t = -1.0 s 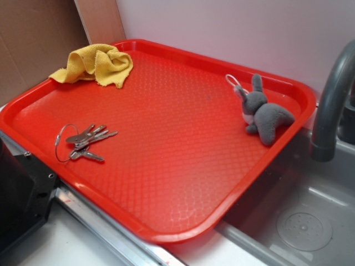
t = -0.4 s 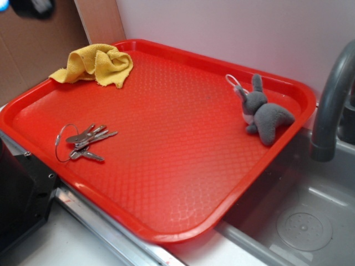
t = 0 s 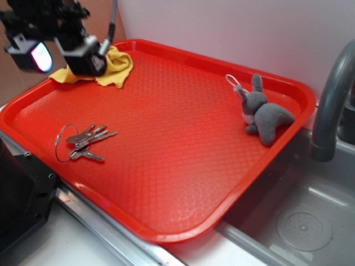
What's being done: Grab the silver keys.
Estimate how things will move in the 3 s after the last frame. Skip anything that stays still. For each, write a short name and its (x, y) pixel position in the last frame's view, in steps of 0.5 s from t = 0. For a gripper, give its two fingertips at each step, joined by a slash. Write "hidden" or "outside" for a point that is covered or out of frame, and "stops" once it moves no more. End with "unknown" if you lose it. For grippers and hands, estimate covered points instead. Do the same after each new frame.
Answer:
silver keys on a ring: (85, 142) (85, 142) (85, 142) (84, 142) (75, 139) (66, 39) (79, 3)
robot's right gripper: (50, 65)/(93, 67) (56, 127)/(97, 132) (61, 147)/(95, 153) (72, 146)/(86, 149) (61, 119)/(71, 122) (55, 10)/(63, 13) outside

